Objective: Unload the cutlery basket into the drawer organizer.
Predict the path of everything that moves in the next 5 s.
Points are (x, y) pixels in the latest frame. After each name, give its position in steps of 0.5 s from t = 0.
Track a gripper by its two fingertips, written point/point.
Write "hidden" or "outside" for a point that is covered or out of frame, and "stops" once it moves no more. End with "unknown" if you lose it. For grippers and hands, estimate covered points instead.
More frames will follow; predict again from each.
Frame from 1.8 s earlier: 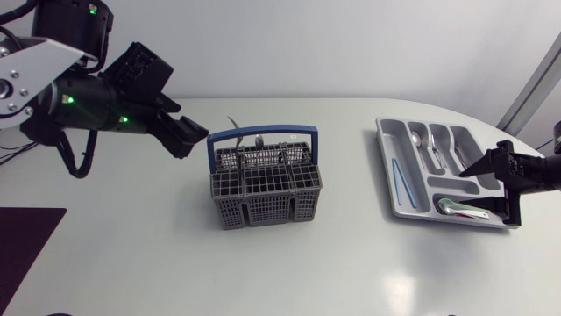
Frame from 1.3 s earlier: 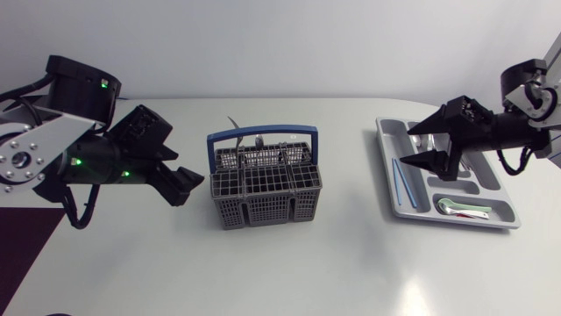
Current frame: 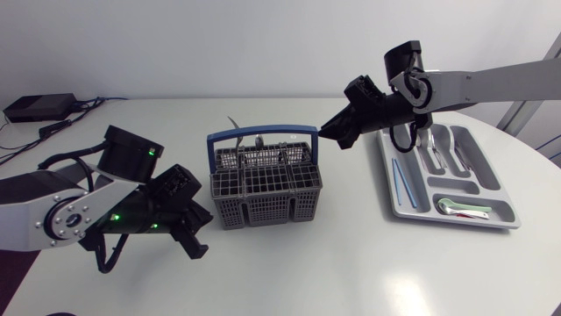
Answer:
grey cutlery basket with blue handle: (265, 179) (265, 180) (265, 181) (265, 181) (264, 180) (260, 180) (257, 180) (257, 180) (256, 182) (249, 191) (243, 200)
small metal spoon: (260, 155) (268, 156) (276, 157) (281, 158) (282, 160) (284, 167) (286, 171) (286, 171) (285, 173) (279, 182) (273, 191)
metal fork: (238, 146) (249, 142) (259, 139) (266, 137) (271, 136) (284, 138) (291, 140) (291, 140) (290, 143) (285, 154) (281, 165)
robot's left gripper: (200, 210)/(222, 240) (209, 220)/(230, 251) (209, 198)/(232, 222) (207, 172)/(231, 191) (199, 160)/(222, 176) (224, 150)/(226, 151) (220, 144)/(223, 146) (202, 170)/(205, 173) (209, 203)/(211, 206) (209, 208)/(211, 211) (185, 207)/(187, 210)
robot's right gripper: (318, 135)/(322, 130) (309, 131)/(310, 131) (303, 155)/(303, 155) (302, 187)/(302, 187) (323, 184)/(323, 184) (299, 198)/(299, 198) (308, 190)/(308, 190) (308, 147)/(308, 147) (304, 136)/(304, 136) (295, 141)/(295, 141) (295, 167)/(295, 167)

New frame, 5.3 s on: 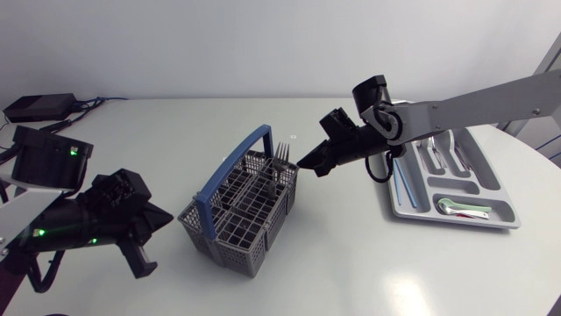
grey cutlery basket with blue handle: (239, 205) (248, 198) (257, 190) (258, 176) stops
small metal spoon: (270, 197) (270, 196) (271, 194) (257, 187) (257, 187) (257, 187) (257, 187) hidden hidden hidden hidden
metal fork: (278, 171) (284, 172) (290, 173) (282, 175) stops
robot's left gripper: (173, 224)/(175, 228) (190, 246)/(192, 250) (200, 211)/(202, 214) (212, 173)/(213, 175) (184, 179)/(186, 181) (232, 179)/(234, 182) (250, 163)/(262, 177) (248, 165)/(262, 183) (248, 170)/(261, 188) (251, 172)/(259, 183) (253, 176)/(256, 180)
robot's right gripper: (298, 166)/(298, 166) (291, 167)/(291, 167) (303, 175)/(303, 175) (308, 193)/(308, 193) (317, 184)/(317, 184) (337, 187)/(343, 181) (350, 190)/(360, 180) (350, 193)/(361, 182) (350, 193)/(361, 182) (353, 195)/(364, 184) (353, 197)/(364, 186)

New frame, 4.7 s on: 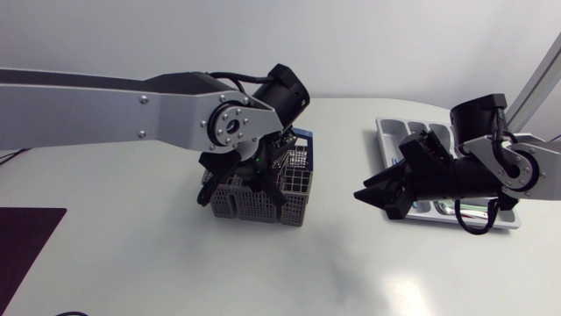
small metal spoon: hidden hidden hidden (300, 134) (317, 152) (334, 170) (342, 179) (343, 181) (367, 186) (417, 190) (462, 196)
robot's left gripper: (252, 175)/(257, 182) (250, 167)/(253, 171) (241, 118)/(244, 123) (286, 121)/(290, 125) (312, 152)/(316, 155) (322, 158)/(326, 160) (324, 165)/(328, 167) (324, 165)/(327, 168) (304, 139)/(331, 153) (270, 109)/(304, 122) (255, 119)/(287, 133)
robot's right gripper: (353, 197)/(364, 186) (354, 196)/(365, 184) (366, 191)/(379, 174) (378, 194)/(394, 169) (346, 192)/(362, 166) (331, 185)/(345, 165) (330, 179)/(339, 167) (333, 175)/(334, 173) (344, 184)/(344, 184) (411, 193)/(411, 193) (455, 196)/(455, 196)

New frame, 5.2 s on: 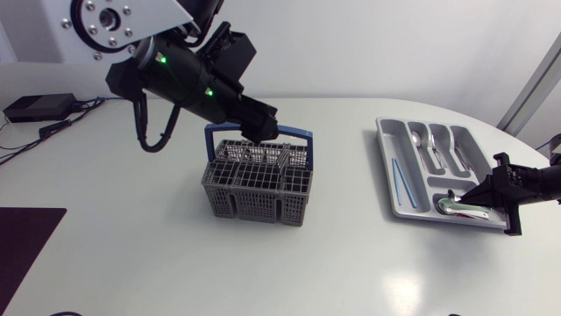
small metal spoon: (464, 203) (459, 212) stops
robot's left gripper: (248, 129)/(279, 145) (236, 132)/(266, 151) (244, 133)/(274, 157) (250, 139)/(279, 167) (232, 149)/(259, 178) (221, 158)/(246, 188) (215, 159)/(241, 189) (221, 165)/(246, 196) (240, 184)/(261, 218) (253, 191)/(272, 225) (259, 193)/(279, 226)
robot's right gripper: (457, 203)/(457, 203) (454, 213)/(454, 208) (460, 202)/(460, 178) (438, 203)/(444, 173) (338, 185)/(352, 160) (289, 178)/(307, 165) (273, 156)/(287, 147) (275, 162)/(281, 159) (277, 163)/(277, 163) (276, 156)/(276, 156) (275, 143)/(275, 143)

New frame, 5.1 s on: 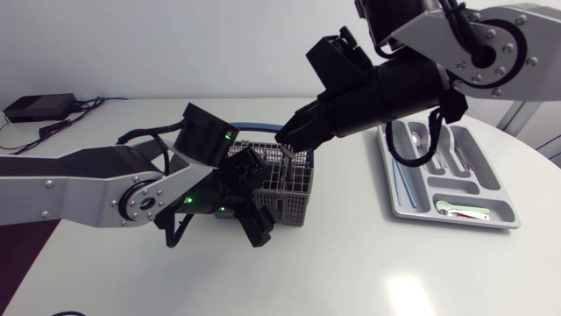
metal fork: (286, 164) (290, 157) (295, 149) (305, 142) (328, 157) (335, 170) (342, 177) (351, 182) (354, 181) (353, 174) (348, 152)
robot's left gripper: (260, 191)/(280, 225) (263, 188)/(283, 219) (263, 187)/(284, 217) (266, 170)/(289, 201) (284, 184)/(301, 224) (294, 199)/(306, 243) (296, 212)/(300, 240) (297, 232)/(298, 248) (305, 252)/(305, 254) (300, 254)/(300, 256) (301, 228)/(301, 230)
robot's right gripper: (275, 140)/(275, 140) (277, 134)/(277, 134) (285, 117)/(285, 117) (294, 114)/(294, 114) (323, 134)/(323, 134) (329, 144)/(329, 144) (340, 161)/(340, 161) (345, 159)/(345, 159) (356, 162)/(354, 159) (419, 173)/(387, 126) (394, 205)/(375, 160)

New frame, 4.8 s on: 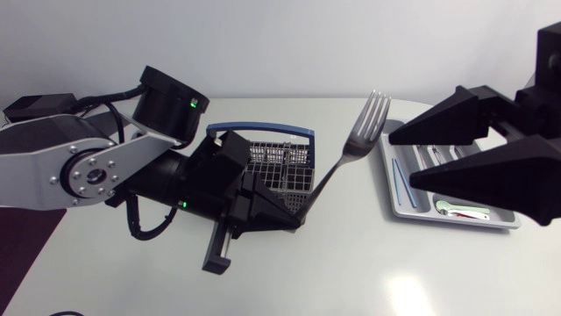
metal fork: (346, 156) (352, 145) (352, 150) (352, 151) (352, 151) (354, 149) (355, 146) (369, 137) (385, 125) (402, 114) (414, 111)
robot's left gripper: (298, 235)/(298, 237) (305, 231)/(305, 232) (308, 235)/(308, 237) (308, 236)/(308, 237) (307, 236)/(307, 238) (309, 233)/(309, 235) (309, 233)/(309, 235) (309, 230)/(309, 236) (303, 185)/(307, 200) (291, 167)/(298, 180) (279, 151)/(300, 191)
robot's right gripper: (406, 184)/(385, 141) (355, 197)/(350, 157) (327, 178)/(328, 161) (323, 174)/(323, 173) (323, 187)/(325, 172) (321, 198)/(323, 182) (322, 191)/(323, 186) (322, 188)/(322, 188) (348, 166)/(348, 166) (389, 141)/(389, 141) (411, 128)/(411, 128)

